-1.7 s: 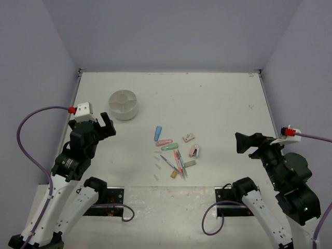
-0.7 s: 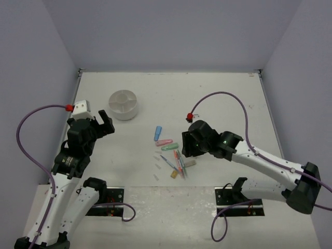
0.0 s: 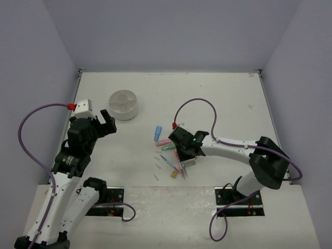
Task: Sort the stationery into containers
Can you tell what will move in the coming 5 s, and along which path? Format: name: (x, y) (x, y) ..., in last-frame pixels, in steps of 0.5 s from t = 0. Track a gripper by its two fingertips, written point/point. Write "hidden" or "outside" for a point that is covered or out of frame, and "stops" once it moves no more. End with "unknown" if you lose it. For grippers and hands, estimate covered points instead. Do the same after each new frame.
green pen: (182, 163) (183, 163) (184, 162) (186, 157) (191, 146) (203, 148) (206, 149) (206, 149) (205, 150) (203, 152) (196, 156)
robot's left gripper: (94, 123)/(113, 118) (94, 122)/(114, 118) (94, 122)/(114, 118) (89, 125)/(109, 119) (91, 129)/(109, 119) (137, 162)/(155, 154) (147, 176)/(160, 169) (148, 181)/(159, 176) (150, 180)/(157, 176) (154, 176)/(155, 176) (157, 156)/(158, 156)
robot's right gripper: (181, 158)/(184, 157) (181, 160)/(184, 159) (182, 160)/(183, 159) (184, 152)/(185, 152) (191, 144)/(193, 143) (203, 144)/(204, 144) (205, 145)/(207, 145) (205, 145)/(206, 145) (204, 147)/(205, 147) (202, 147)/(204, 147) (195, 153)/(196, 152)

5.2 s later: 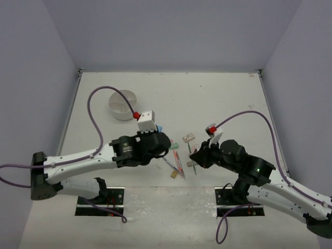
green pen: (192, 159) (179, 162) (178, 155) (180, 149) (180, 148) (180, 147) (179, 144) (179, 141) (178, 139) (176, 139) (174, 140)
clear pen cap: hidden (169, 113) (172, 121) (176, 125) (177, 125) (178, 125) (177, 124) (176, 123) (175, 122) (173, 122) (171, 123)
robot's left gripper: (160, 137)/(161, 137) (169, 113)/(169, 113) (171, 121)/(172, 121) (176, 125)/(176, 125) (177, 125)/(177, 125) (177, 124)/(178, 125) (178, 126)/(178, 126) (177, 124)/(177, 124) (176, 123)/(176, 123) (177, 126)/(178, 127) (178, 129)/(178, 129)
robot's right gripper: (190, 156)/(191, 155) (178, 159)/(178, 158) (176, 153)/(177, 152) (178, 146)/(179, 146) (178, 146)/(179, 145) (178, 145)/(179, 144) (179, 142)/(179, 141) (176, 138)/(177, 137) (175, 137)/(176, 137) (174, 137)/(175, 136) (167, 142)/(171, 137)

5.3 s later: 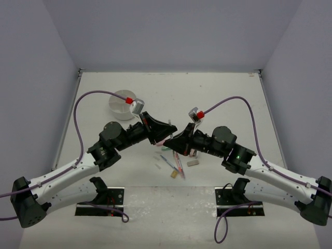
green pen: (173, 141) (173, 141) (174, 141) (174, 135) (171, 127) (164, 122) (154, 103) hidden hidden hidden hidden
clear pen cap: (170, 123) (170, 123) hidden hidden hidden hidden (151, 86) hidden hidden hidden hidden
robot's left gripper: (176, 127)/(177, 128) (173, 116)/(179, 122) (177, 119)/(178, 120) (176, 114)/(176, 114) (172, 109)/(172, 109) (163, 112)/(164, 112) (131, 78)/(131, 78) (107, 70)/(108, 70) (114, 79)/(114, 79) (104, 89)/(120, 80) (84, 102)/(102, 91)
robot's right gripper: (164, 143)/(164, 142) (165, 143)/(165, 142) (167, 143)/(167, 143) (166, 134)/(167, 134) (164, 128)/(165, 127) (162, 126)/(173, 114) (181, 133)/(195, 124) (184, 138)/(197, 129) (183, 139)/(197, 130) (180, 140)/(194, 133) (181, 148)/(186, 147)

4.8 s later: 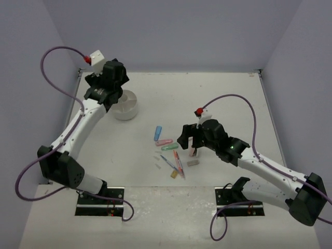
blue pen: (170, 164) (170, 164) (170, 164) (170, 164) (170, 164) (170, 164) (174, 153) (202, 149) (206, 149) stops
yellow eraser: (174, 174) (174, 174) (174, 174) (174, 174) (174, 174) (157, 183) stops
robot's left gripper: (101, 86)/(118, 75) (92, 116)/(110, 108) (97, 126)/(116, 121) (98, 126)/(117, 121) (99, 126)/(118, 121) (99, 126)/(118, 121) (113, 132)/(132, 128) (148, 157)/(162, 155) (152, 164)/(161, 160) (154, 164)/(159, 161) (154, 165)/(158, 163)
robot's right gripper: (178, 140)/(193, 136) (183, 156)/(187, 155) (172, 160)/(176, 158) (167, 161)/(171, 158) (167, 165)/(171, 161) (170, 163)/(170, 163) (170, 149)/(171, 149) (201, 145)/(202, 145) (205, 147)/(206, 147) stops

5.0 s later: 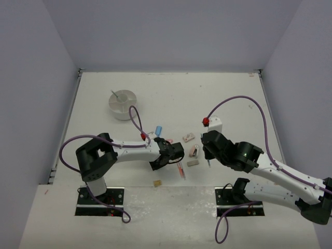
blue pen: (205, 150) (205, 150) (185, 159) (172, 159) (171, 156) (171, 156) (172, 156) (173, 155) (172, 151) (168, 145) (168, 143)
robot's left gripper: (154, 165)/(158, 163) (151, 166)/(151, 166) (159, 134)/(159, 134) (167, 125)/(167, 125) (168, 129)/(168, 129) (168, 129)/(168, 129) (168, 129)/(168, 129) (169, 131)/(169, 131) (169, 131)/(170, 131) (168, 128)/(168, 128) (168, 131)/(170, 132)
robot's right gripper: (205, 147)/(205, 147) (205, 147)/(205, 147) (184, 157)/(184, 156) (170, 157)/(170, 157) (169, 155)/(169, 154) (169, 154)/(169, 154) (170, 154)/(170, 154) (171, 153)/(171, 153) (171, 147)/(171, 147) (167, 143)/(167, 143) (166, 142)/(167, 142)

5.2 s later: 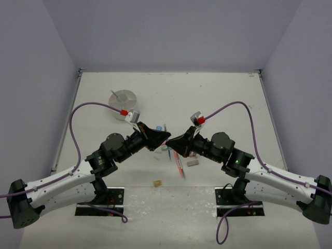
blue pen: (168, 142) (167, 144) (166, 146) (166, 145) (167, 144) (167, 139) (166, 133) (168, 137) (171, 133) (171, 136) (172, 136)
clear pen cap: (165, 127) (164, 129) (163, 130) (163, 130) (163, 130) hidden (158, 117) hidden (169, 118) (168, 120) hidden
robot's left gripper: (169, 132)/(170, 133) (169, 134)/(169, 135) (164, 126)/(170, 131) (165, 121)/(170, 124) (168, 124)/(168, 124) (167, 118)/(167, 118) (163, 110)/(163, 110) (165, 118)/(170, 120) (167, 124)/(174, 126) (170, 119)/(178, 122) (176, 120)/(177, 120)
robot's right gripper: (166, 142)/(167, 142) (158, 148)/(159, 147) (157, 150)/(157, 149) (157, 150)/(158, 149) (158, 149)/(158, 148) (159, 141)/(159, 140) (158, 134)/(158, 133) (160, 141)/(160, 140) (162, 134)/(163, 134) (163, 138)/(163, 137) (164, 141)/(170, 132)

